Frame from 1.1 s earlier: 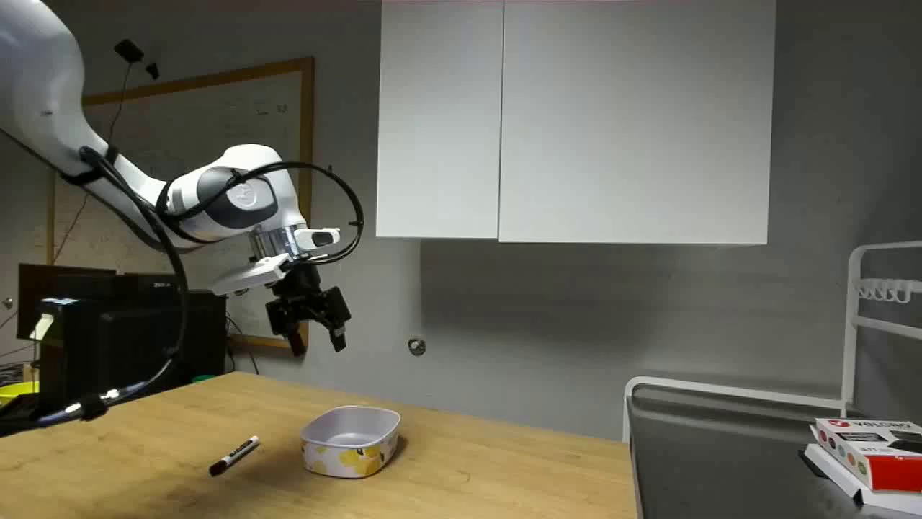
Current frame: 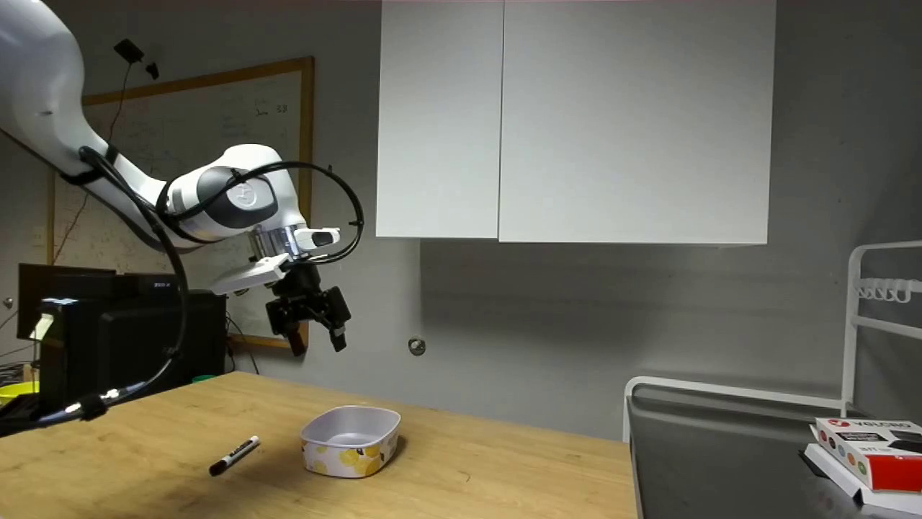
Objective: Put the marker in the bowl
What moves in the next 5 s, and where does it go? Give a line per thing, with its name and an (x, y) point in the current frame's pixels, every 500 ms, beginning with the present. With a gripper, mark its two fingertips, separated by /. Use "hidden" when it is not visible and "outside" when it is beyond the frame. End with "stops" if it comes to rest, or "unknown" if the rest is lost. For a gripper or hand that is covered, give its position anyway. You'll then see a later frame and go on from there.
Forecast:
black and white marker: (235, 456) (235, 456) (235, 456) (235, 456) (235, 456) (235, 456) (235, 456) (233, 455) (233, 446) (262, 408) (308, 366)
gripper: (341, 350)/(303, 356) (335, 346)/(297, 352) (294, 363)/(256, 369) (276, 395)/(237, 399) (265, 429)/(226, 428) (264, 435)/(225, 433) (256, 452)/(216, 448) (247, 456)/(225, 453) (244, 452)/(235, 451) (277, 397)/(269, 399) (321, 356)/(314, 359)

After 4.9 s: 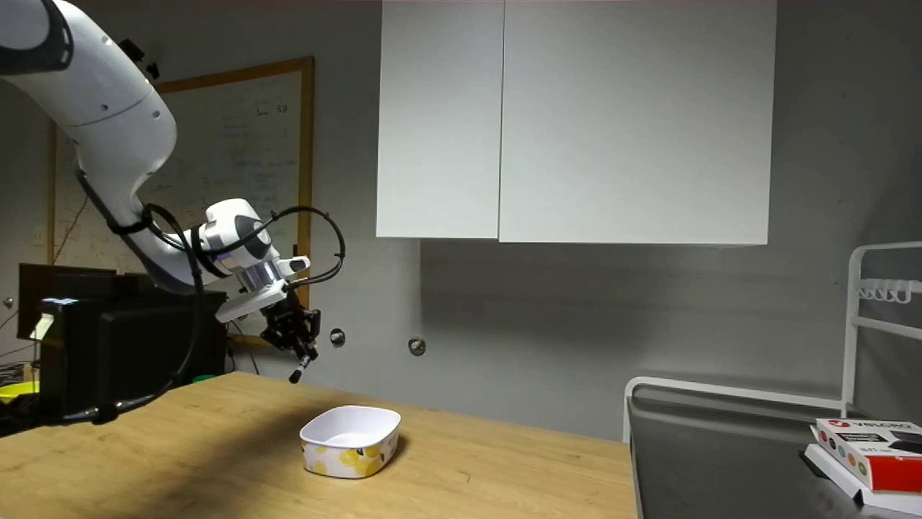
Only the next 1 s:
black and white marker: (303, 365) (342, 373) (346, 409)
gripper: (315, 358)/(307, 361) (352, 365)/(345, 368) (354, 399)/(346, 401)

